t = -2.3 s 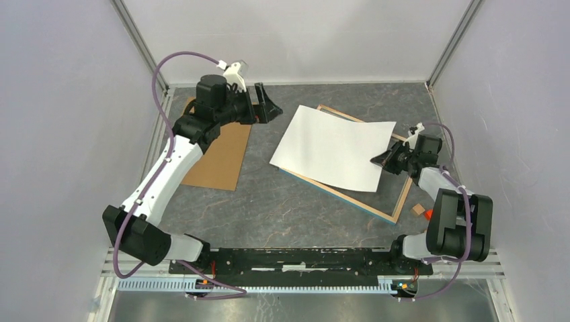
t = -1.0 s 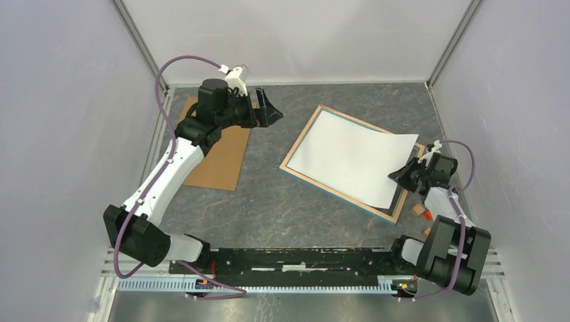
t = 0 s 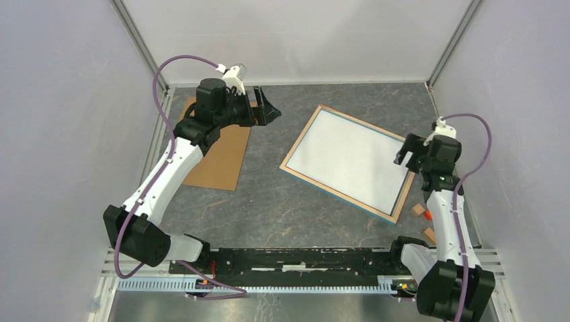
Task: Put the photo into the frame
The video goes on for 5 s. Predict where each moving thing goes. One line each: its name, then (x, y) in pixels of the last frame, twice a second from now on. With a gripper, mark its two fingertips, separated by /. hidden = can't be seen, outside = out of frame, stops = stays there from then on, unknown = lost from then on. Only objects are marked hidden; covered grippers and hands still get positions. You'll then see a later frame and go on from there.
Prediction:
brown backing board: (211, 143) (211, 143) (211, 143) (211, 143) (211, 143) (212, 145) (220, 153) (244, 162) (264, 165) (276, 165) (277, 165)
robot's left gripper: (260, 113)/(280, 113) (210, 139)/(233, 131) (169, 146)/(189, 134) (172, 132)/(190, 120) (171, 132)/(188, 120) (172, 134)/(188, 120) (176, 149)/(191, 133) (207, 156)/(221, 140) (229, 160)/(241, 144) (235, 164)/(246, 147) (237, 165)/(248, 149)
robot's right gripper: (398, 154)/(422, 162) (312, 169)/(329, 167) (256, 156)/(269, 155) (243, 151)/(255, 151) (241, 150)/(253, 151) (237, 143)/(251, 146) (238, 142)/(252, 146) (269, 157)/(284, 161) (294, 161)/(309, 164) (306, 164)/(319, 167) (309, 162)/(314, 164)

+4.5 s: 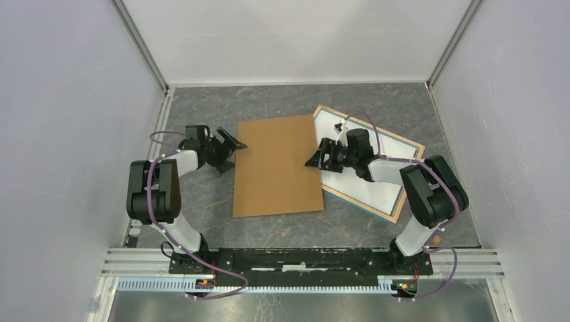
brown backing board: (277, 165) (277, 165) (277, 157) (292, 124) (331, 102) (357, 125) (354, 142) (353, 156) (354, 159) (356, 156) (357, 153)
robot's left gripper: (235, 164)/(246, 147) (237, 165)/(248, 149) (233, 170)/(245, 154) (198, 130)/(217, 116) (204, 134)/(223, 120) (212, 139)/(231, 126) (229, 139)/(245, 128) (234, 140)/(250, 130) (234, 140)/(250, 130) (234, 141)/(250, 131) (263, 149)/(271, 140)
robot's right gripper: (306, 164)/(319, 167) (309, 163)/(314, 164) (307, 153)/(307, 153) (311, 109)/(311, 109) (347, 81)/(347, 81) (352, 124)/(352, 124) (351, 150)/(351, 150) (353, 164)/(353, 164) (355, 175)/(356, 174) (354, 175)/(355, 173) (353, 170)/(354, 168)

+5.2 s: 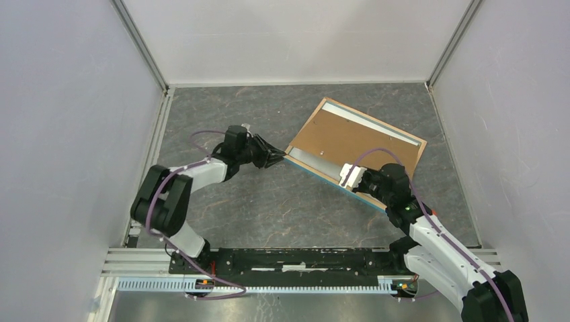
robot's left gripper: (283, 157)/(285, 153) (300, 152)/(300, 152) (296, 157)/(296, 157) (296, 157)/(296, 157) (294, 155)/(294, 155) (292, 155)/(292, 155) (292, 155)/(292, 155) (292, 156)/(292, 156) (288, 158)/(289, 157) (267, 175)/(278, 164) (270, 146)/(288, 138)
robot's right gripper: (353, 169)/(354, 167) (353, 168)/(354, 166) (351, 170)/(352, 168) (350, 167)/(351, 165) (350, 170)/(352, 165) (351, 177)/(355, 169) (352, 178)/(358, 169) (350, 175)/(362, 165) (346, 174)/(366, 162) (344, 177)/(364, 163) (377, 153)/(403, 152)

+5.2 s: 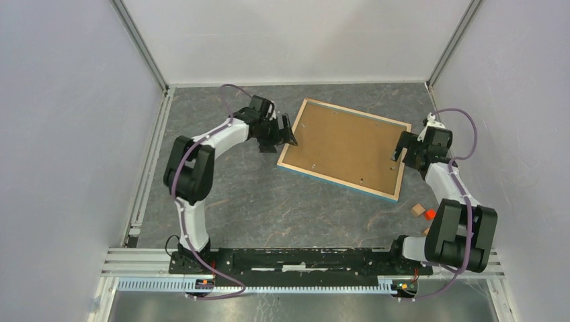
brown backing board: (347, 147) (343, 149) (326, 162) (308, 179) stops
wooden picture frame: (347, 147) (343, 149) (326, 162) (308, 179) stops
robot's left gripper: (278, 151)/(297, 144) (280, 161)/(293, 158) (258, 189)/(268, 187) (240, 197)/(263, 192) (243, 187)/(260, 185) (244, 188)/(254, 188) (242, 190)/(252, 190) stops
robot's right gripper: (393, 155)/(416, 162) (383, 168)/(402, 175) (362, 182)/(380, 183) (352, 196)/(374, 197) (358, 185)/(377, 187) (359, 190)/(377, 191) (360, 188)/(377, 189) (358, 187)/(374, 188) (359, 188)/(371, 188) (363, 189)/(371, 188) (368, 184)/(368, 184)

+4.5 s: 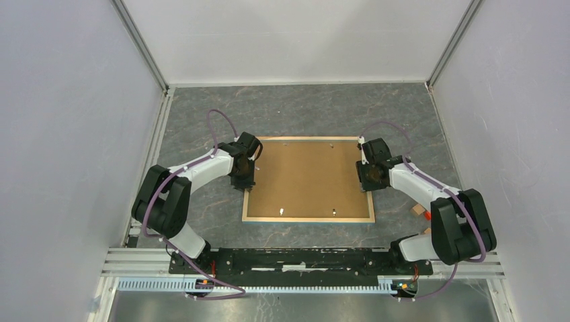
robot's left gripper: (245, 190)/(249, 190) (245, 190)/(249, 190) (245, 190)/(249, 190) (245, 190)/(249, 190) (245, 190)/(249, 190) (246, 189)/(249, 189) (247, 188)/(250, 188) (247, 188)/(250, 188) (250, 192)/(254, 192) (276, 225)/(297, 228) (246, 156)/(269, 153)
robot's right gripper: (363, 189)/(371, 188) (368, 184)/(368, 184) (361, 181)/(370, 179) (362, 186)/(370, 184) (365, 185)/(370, 183) (365, 182)/(370, 181) (365, 174)/(369, 173) (358, 177)/(371, 173) (350, 169)/(366, 169) (329, 130)/(347, 126) (348, 168)/(370, 166)

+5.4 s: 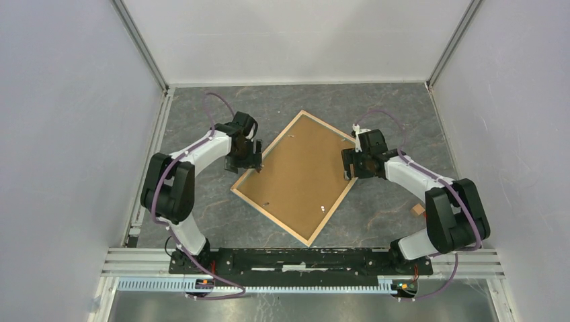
robot's left gripper: (239, 172)/(259, 171) (244, 189)/(254, 189) (244, 190)/(251, 190) (245, 190)/(251, 190) (248, 193)/(253, 193) (253, 199)/(258, 198) stops
robot's right gripper: (346, 176)/(366, 173) (348, 172)/(367, 170) (353, 168)/(368, 168) (357, 166)/(366, 166) (361, 165)/(365, 166) (344, 157)/(364, 154) (345, 200)/(365, 191) (341, 196)/(359, 188) (341, 205)/(358, 196) (345, 201)/(357, 197) (347, 199)/(355, 198)

